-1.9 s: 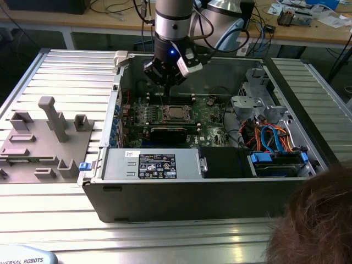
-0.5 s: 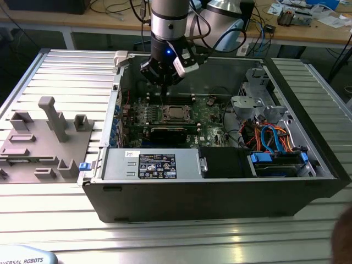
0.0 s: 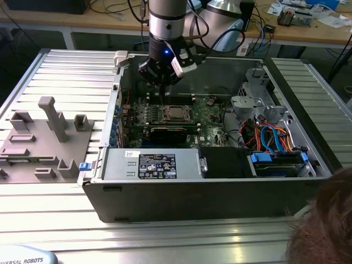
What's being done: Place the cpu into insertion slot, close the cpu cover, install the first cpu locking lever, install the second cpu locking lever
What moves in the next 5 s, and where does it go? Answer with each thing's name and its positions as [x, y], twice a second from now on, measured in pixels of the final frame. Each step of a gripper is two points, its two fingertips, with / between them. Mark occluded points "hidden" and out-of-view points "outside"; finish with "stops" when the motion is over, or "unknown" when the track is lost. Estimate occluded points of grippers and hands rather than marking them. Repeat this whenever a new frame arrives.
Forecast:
gripper: [162, 96]/[162, 96] [161, 96]/[160, 96] [159, 96]/[159, 96] [157, 96]/[157, 96] [157, 96]/[156, 96] [156, 96]/[156, 96] [156, 95]/[155, 95] [154, 95]/[154, 95] [154, 93]/[153, 93] stops

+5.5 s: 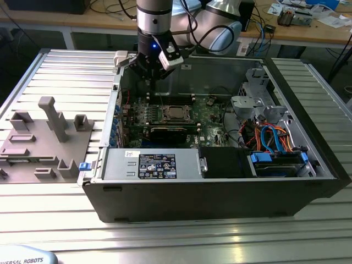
metal cpu locking lever: [161, 97] [161, 97] [161, 97] [161, 97] [161, 97] [162, 97] [162, 97] [163, 97] [164, 96] [166, 97] [169, 99]
gripper: [153, 90]/[153, 90] [153, 90]/[153, 90] [154, 90]/[154, 90] [156, 90]/[156, 90] [157, 90]/[157, 90] [158, 90]/[158, 90] [159, 90]/[159, 90] [160, 90]/[160, 90] stops

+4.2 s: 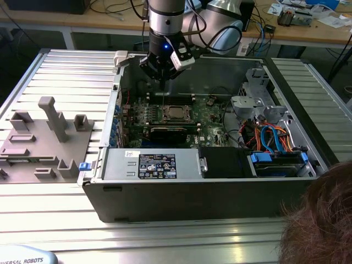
metal cpu locking lever: [164, 96] [167, 98] [171, 100] [174, 101] stops

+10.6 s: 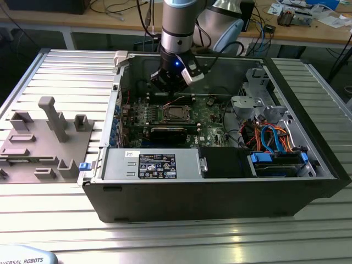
gripper: [170, 101]/[170, 101] [171, 101]/[171, 101] [172, 102]/[172, 102] [173, 103]/[173, 103] [174, 103]/[173, 103] [175, 104]/[174, 104] [176, 104]/[176, 104] stops

